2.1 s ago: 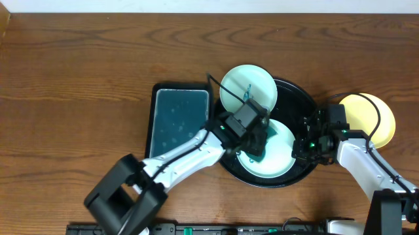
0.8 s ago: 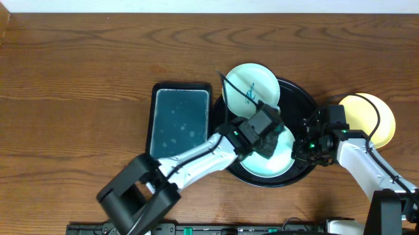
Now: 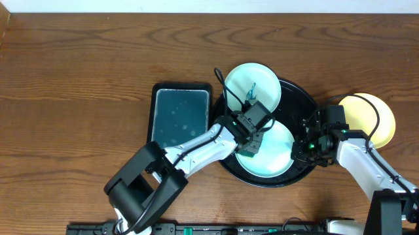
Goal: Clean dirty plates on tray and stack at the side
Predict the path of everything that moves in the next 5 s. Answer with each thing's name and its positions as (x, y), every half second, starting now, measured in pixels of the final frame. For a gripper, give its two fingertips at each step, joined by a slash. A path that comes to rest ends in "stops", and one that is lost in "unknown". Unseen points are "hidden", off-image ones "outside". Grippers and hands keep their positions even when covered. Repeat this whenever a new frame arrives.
green sponge: (251, 144) (255, 134) (253, 142) (246, 137) (236, 135) (247, 131) (258, 140) (265, 135) (266, 130) (255, 126) (242, 121)
robot's left gripper: (248, 138)/(249, 138) (253, 125)/(255, 125) (253, 135)/(254, 136) (240, 133)/(242, 133) (232, 127)/(233, 127) (248, 124)/(250, 124) (258, 138)/(260, 139) (262, 134)/(263, 135) (263, 128)/(264, 130) (247, 130)/(248, 131) (237, 117)/(238, 118)

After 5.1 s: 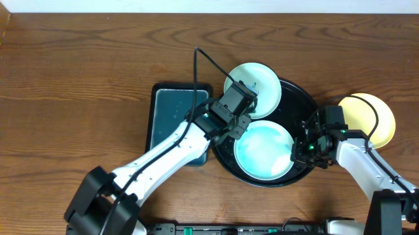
green sponge: (240, 120) (252, 123) (264, 125) (268, 125) (269, 124) (267, 122) (259, 122) (250, 122) (237, 124) (217, 127) (188, 119)
robot's left gripper: (237, 114)/(238, 115) (257, 121)/(258, 122) (264, 129)/(265, 130) (252, 127)/(253, 128) (269, 126)/(270, 127) (265, 122)/(266, 124) (251, 130)/(252, 131) (241, 124)/(242, 126) (236, 128)/(238, 129) (210, 118)/(212, 119) (183, 108)/(185, 108)
robot's right gripper: (293, 157)/(293, 157) (293, 157)/(293, 157) (293, 157)/(293, 157) (293, 157)/(293, 157) (293, 157)/(293, 157) (294, 157)/(294, 157) (293, 157)/(293, 157) (293, 157)/(293, 157) (294, 154)/(297, 155) (292, 152)/(292, 152) (287, 147)/(287, 147)

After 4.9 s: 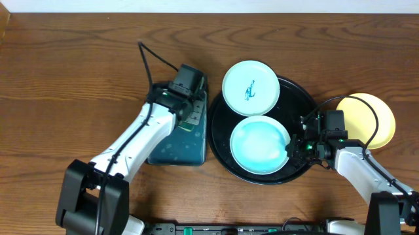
pale green plate: (260, 145) (268, 136) (276, 129) (284, 123) (292, 117) (288, 105) stops
green sponge: (189, 119) (185, 119) (184, 121) (184, 127) (183, 133) (183, 134) stops
robot's left gripper: (186, 109)/(188, 109) (181, 107)/(183, 108) (181, 111)/(183, 111) (181, 115)/(182, 115) (179, 124)/(181, 124) (173, 126)/(186, 126) (171, 130)/(185, 130) (177, 134)/(179, 134) (171, 127)/(187, 126) (174, 121)/(189, 120) (178, 120)/(180, 120)
robot's right gripper: (287, 148)/(287, 148) (294, 136)/(294, 136) (312, 137)/(312, 137) (320, 125)/(320, 125) (322, 115)/(322, 115) (313, 101)/(313, 101) stops

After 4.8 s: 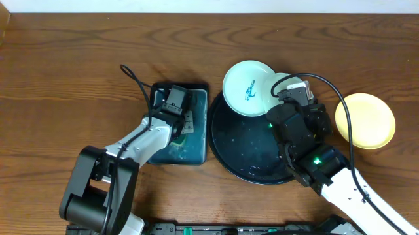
pale green plate: (289, 104) (289, 104) (289, 104) (289, 105) (289, 105) (289, 105) (289, 105) (290, 105) (295, 104) (297, 103) (307, 103)
robot's left gripper: (179, 121)/(180, 121) (170, 118)/(185, 117) (173, 122)/(186, 121) (180, 124)/(181, 124) stops
robot's right gripper: (314, 101)/(314, 101) (314, 101)/(314, 101) (314, 101)/(314, 101) (314, 101)/(314, 101) (314, 101)/(314, 101) (314, 101)/(314, 101) (314, 101)/(314, 101) (315, 101)/(315, 101) (325, 101)/(325, 101) (331, 98)/(331, 98) (331, 97)/(331, 97)

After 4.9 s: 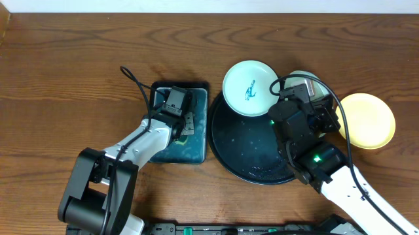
pale green plate: (306, 104) (310, 102) (305, 100) (299, 97) (318, 101) (345, 107) (363, 118) (365, 120) stops
robot's right gripper: (329, 97)/(329, 97) (326, 94)/(326, 94) (321, 91)/(321, 91) (318, 91)/(318, 91) (349, 112)/(349, 112) (376, 127)/(376, 127) (383, 141)/(383, 141) (380, 133)/(387, 147) (371, 123)/(379, 137) (305, 96)/(319, 101) (279, 80)/(294, 80)

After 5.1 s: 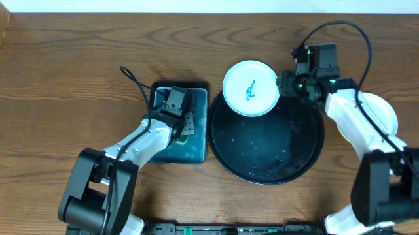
pale green plate with blue scribble: (251, 88) (252, 88) (253, 101) (254, 117) (255, 133) stops
robot's left gripper: (180, 124)/(181, 124) (180, 124)/(181, 124) (180, 124)/(181, 124) (180, 124)/(181, 124) (180, 124)/(181, 124) (180, 124)/(181, 124) (179, 124)/(181, 124) (177, 119)/(179, 118) (178, 125)/(180, 125) (179, 126)/(181, 126) (178, 113)/(180, 113)
robot's right gripper: (278, 83)/(291, 83) (273, 95)/(279, 95) (280, 107)/(280, 107) (282, 132)/(282, 132) (279, 128)/(281, 128) stops

